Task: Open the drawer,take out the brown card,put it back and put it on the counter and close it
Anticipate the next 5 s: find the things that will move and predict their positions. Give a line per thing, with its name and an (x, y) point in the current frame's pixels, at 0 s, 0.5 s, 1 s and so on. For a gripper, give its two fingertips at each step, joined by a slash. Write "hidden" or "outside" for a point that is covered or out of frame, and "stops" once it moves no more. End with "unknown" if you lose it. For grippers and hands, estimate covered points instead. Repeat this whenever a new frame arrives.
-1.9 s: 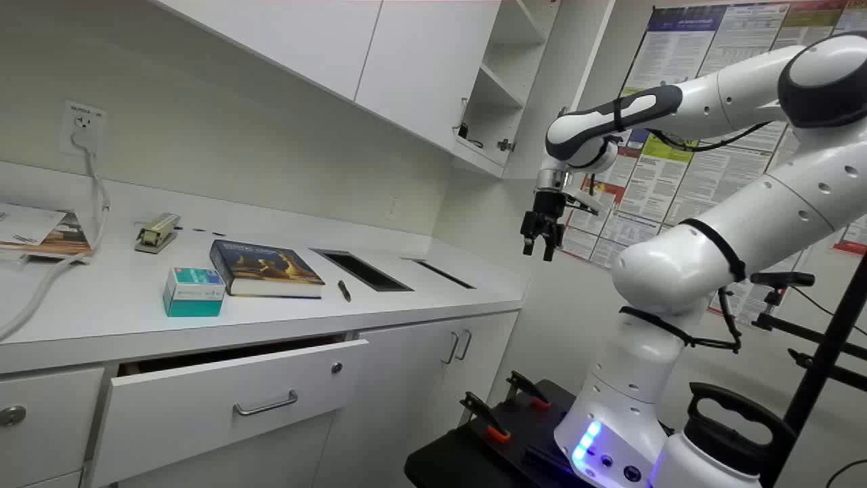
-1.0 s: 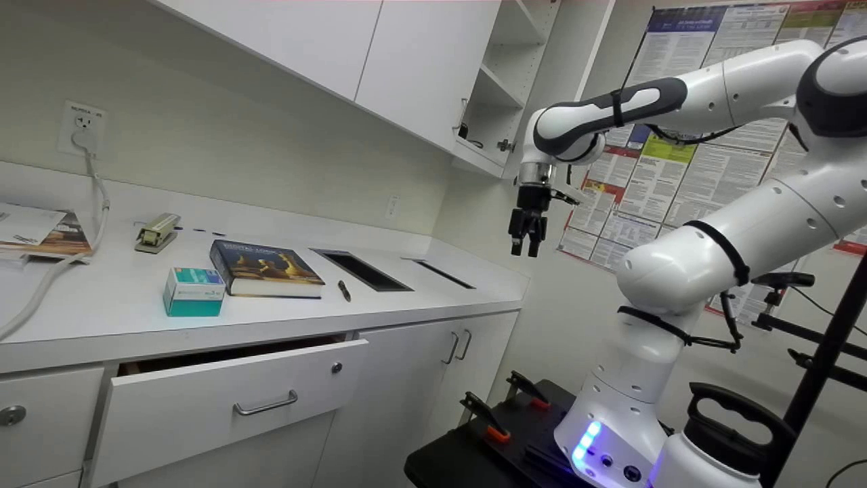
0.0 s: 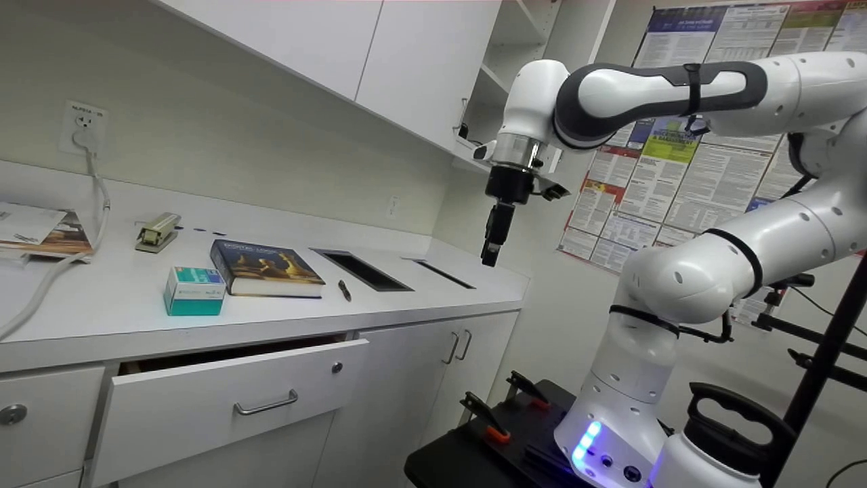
gripper: (484, 259)/(486, 265) (472, 255)/(476, 266) (427, 277)/(435, 316) (394, 317)/(400, 369) (399, 309)/(407, 364) (411, 288)/(428, 346) (378, 323)/(393, 382) (350, 366)/(362, 430) (337, 370)/(345, 433) (319, 389)/(314, 451) (307, 397)/(293, 457)

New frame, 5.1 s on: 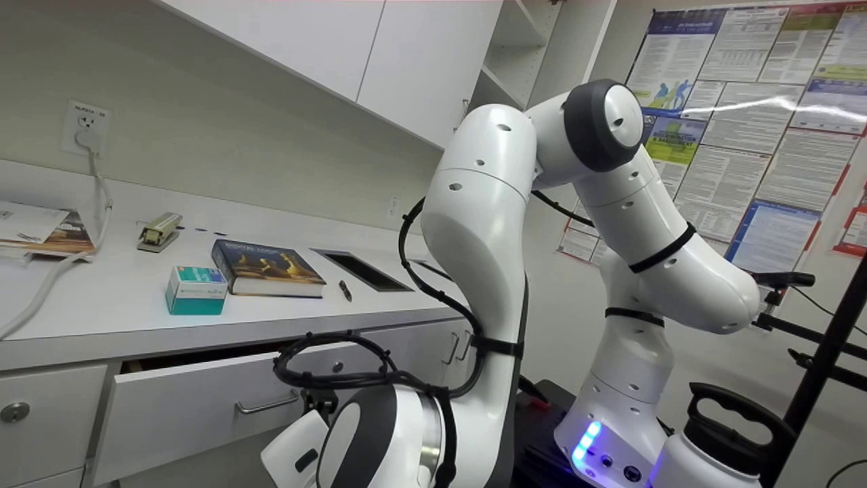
white-fronted wooden drawer: (230, 403) (230, 403) (230, 403) (230, 403) (230, 403) (230, 403) (234, 404) (242, 408) (251, 412) (260, 416) (269, 420)
dark Bostitch box: hidden hidden hidden hidden hidden hidden hidden hidden (237, 386) (246, 399) (259, 417)
gripper: (306, 397)/(293, 457) (299, 387)/(284, 442) (272, 392)/(258, 442) (253, 407)/(242, 440) (251, 395)/(237, 432) (251, 385)/(241, 410) (249, 404)/(247, 409) (254, 412)/(253, 417) (275, 442)/(273, 447) (296, 471)/(294, 476) outside

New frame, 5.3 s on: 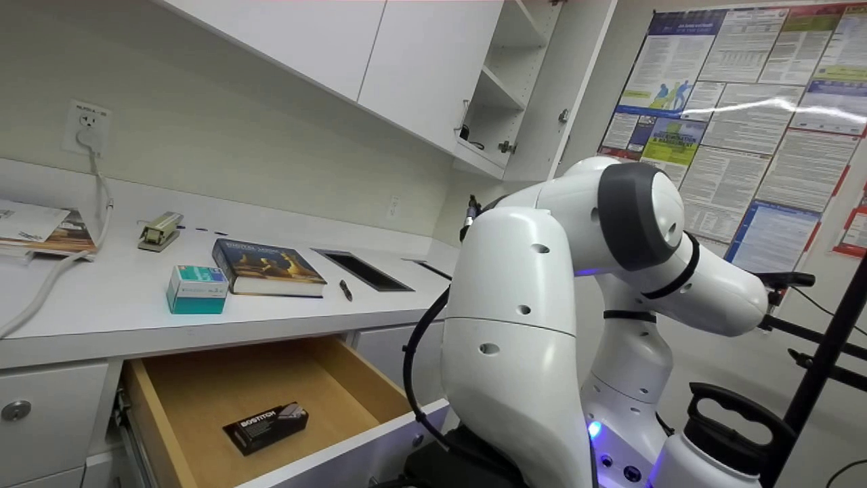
gripper: outside outside (394, 470)/outside (404, 423)/outside (390, 372)/(370, 440) (373, 356)/(351, 414) (332, 361)/(316, 418) (320, 364)/(325, 408) (305, 364)/(322, 405) (290, 389)/(315, 426) (275, 406)/(308, 438)

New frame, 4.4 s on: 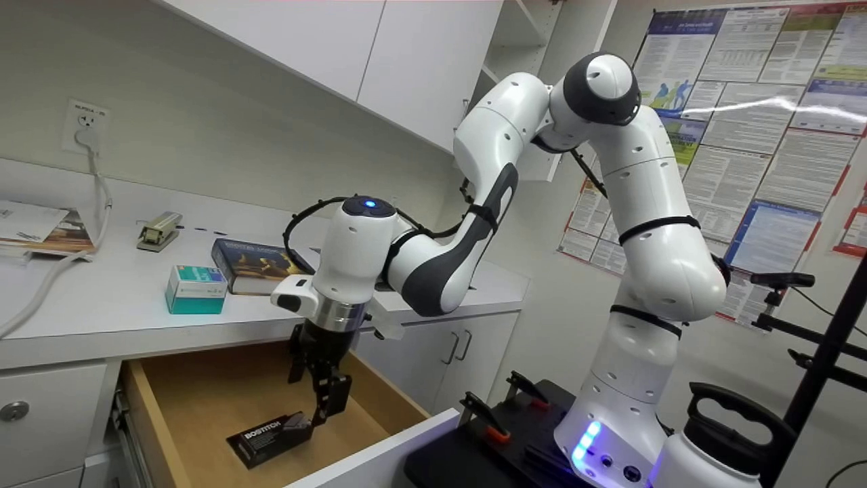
gripper: (294, 383)/(317, 421) (278, 404)/(310, 436) (270, 413)/(303, 444) (271, 426)/(290, 445) (276, 437)/(276, 437) (266, 425)/(275, 435) (260, 403)/(289, 430) (263, 407)/(296, 434) (265, 416)/(299, 443) (269, 432)/(287, 446) (265, 431)/(280, 444)

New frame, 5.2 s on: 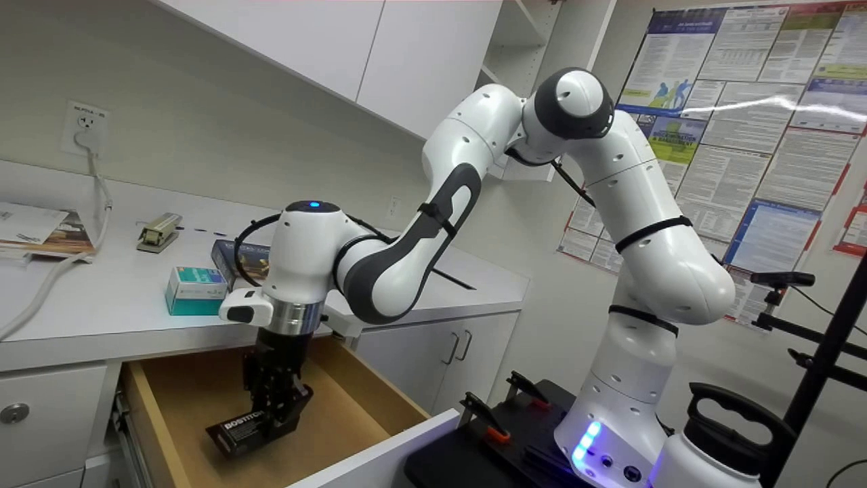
dark Bostitch box: (253, 430) (253, 371) (252, 309) (287, 272) (301, 264) (327, 252) (354, 245) (375, 247) (397, 249) (410, 253) (416, 262)
gripper: (256, 419)/(271, 433) (252, 361)/(265, 378) (254, 302)/(259, 320) (290, 264)/(289, 280) (307, 258)/(306, 273) (329, 247)/(322, 258) (366, 243)/(356, 250) (392, 247)/(380, 251) (399, 249)/(387, 251) (413, 253)/(402, 251) (418, 262)/(408, 259)

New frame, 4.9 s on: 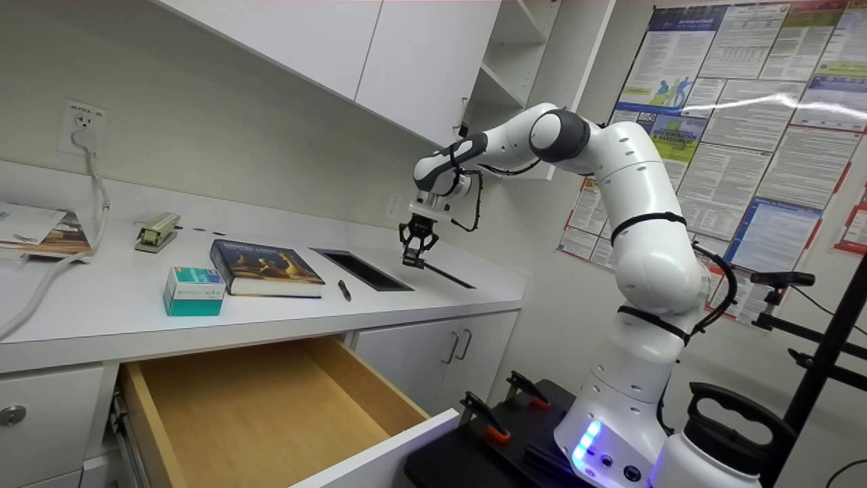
dark Bostitch box: (413, 259) (422, 270) (423, 278) stops
gripper: (416, 260)/(406, 256) (426, 267)/(416, 264) (431, 273)/(415, 267) (424, 259)/(402, 250) (407, 253)/(381, 247) (389, 265)/(360, 262) (388, 266)/(361, 264) (387, 266)/(360, 264) (374, 272)/(343, 267) (361, 283)/(329, 275) (356, 292)/(333, 287)

